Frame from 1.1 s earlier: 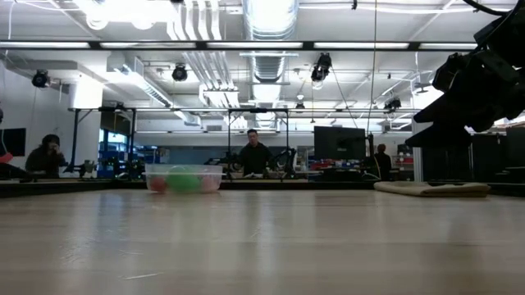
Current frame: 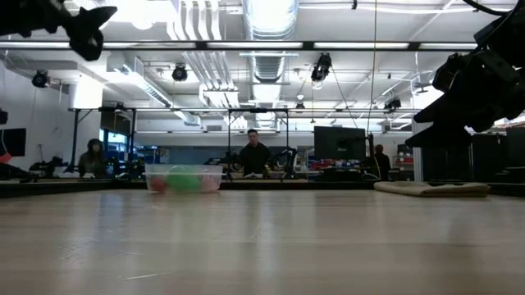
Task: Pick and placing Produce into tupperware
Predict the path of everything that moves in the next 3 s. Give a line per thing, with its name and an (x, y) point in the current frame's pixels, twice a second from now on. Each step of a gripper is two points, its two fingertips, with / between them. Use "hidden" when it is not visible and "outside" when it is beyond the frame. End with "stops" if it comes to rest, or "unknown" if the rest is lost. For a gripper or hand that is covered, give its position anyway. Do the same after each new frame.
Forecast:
robot's left gripper: (126, 17)/outside (126, 50)/(111, 28) (127, 97)/(114, 79) (132, 105)/(119, 87) (131, 112)/(119, 95) stops

